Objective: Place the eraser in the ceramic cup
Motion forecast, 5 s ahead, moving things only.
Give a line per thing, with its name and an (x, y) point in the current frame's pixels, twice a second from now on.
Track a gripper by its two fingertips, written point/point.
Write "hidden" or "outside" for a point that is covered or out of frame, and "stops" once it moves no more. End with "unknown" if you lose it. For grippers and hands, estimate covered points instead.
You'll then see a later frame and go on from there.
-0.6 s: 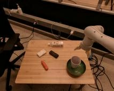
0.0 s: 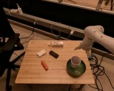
robot's right gripper: (88, 58)/(75, 51) (88, 58)/(75, 51) (88, 58)/(75, 51) (87, 58)/(76, 52) (84, 58)/(77, 53) (83, 58)/(76, 54) (86, 58)/(76, 53) (84, 54)/(72, 51) (70, 52)/(62, 52) (69, 52)/(62, 52) (66, 52)/(59, 52)

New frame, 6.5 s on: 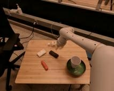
robot's right gripper: (60, 49)/(55, 50) (62, 50)/(56, 52) (61, 49)/(55, 50) (61, 50)/(52, 52) (58, 52)/(49, 54) (57, 53)/(52, 54) (58, 52)/(49, 55) (58, 53)/(49, 55) (55, 54)/(48, 56) (54, 55)/(49, 56) (54, 55)/(49, 56)

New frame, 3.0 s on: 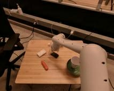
black eraser: (54, 54) (54, 54) (54, 54) (54, 53) (54, 53) (54, 53) (54, 52) (53, 52) (53, 52) stops
robot's right gripper: (58, 52)/(49, 55) (58, 53)/(49, 55) (55, 54)/(48, 56) (54, 55)/(49, 56) (54, 55)/(49, 56) (54, 55)/(49, 56) (54, 55)/(50, 56) (52, 55)/(51, 55) (52, 55)/(52, 55) (52, 52)/(51, 52) (54, 49)/(51, 51)

